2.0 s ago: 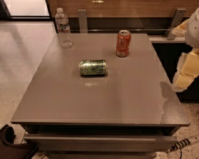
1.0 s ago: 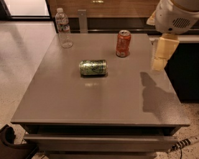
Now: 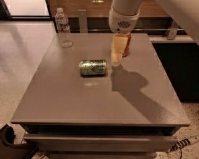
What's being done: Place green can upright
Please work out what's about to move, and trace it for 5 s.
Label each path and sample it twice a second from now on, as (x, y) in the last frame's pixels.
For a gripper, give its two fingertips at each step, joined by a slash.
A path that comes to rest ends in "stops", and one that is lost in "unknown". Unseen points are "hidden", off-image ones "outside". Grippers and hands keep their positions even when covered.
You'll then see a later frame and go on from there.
robot gripper with cream fingers: (115, 65)/(111, 26) (106, 70)/(106, 35) (96, 75)/(100, 44) (95, 77)/(99, 48) (94, 79)/(97, 51) (92, 81)/(94, 53) (90, 81)/(92, 55) (91, 79)/(93, 58) (92, 77)/(93, 61) (92, 76)/(93, 63) (91, 75)/(93, 62)

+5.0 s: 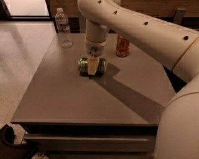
green soda can: (92, 66) (95, 60) (98, 55) (102, 57) (102, 57) (98, 55) (94, 55) (91, 55) (88, 55) (88, 58) (88, 62)
robot gripper with cream fingers: (91, 75)/(93, 62) (93, 69)/(95, 56) (95, 64)/(97, 52) (97, 66)/(99, 53) (96, 65)/(98, 52) (92, 63)/(95, 50) (88, 62)/(92, 50) (84, 62)/(88, 50) (82, 62)/(86, 50) (82, 65)/(86, 53) (81, 67)/(85, 57)

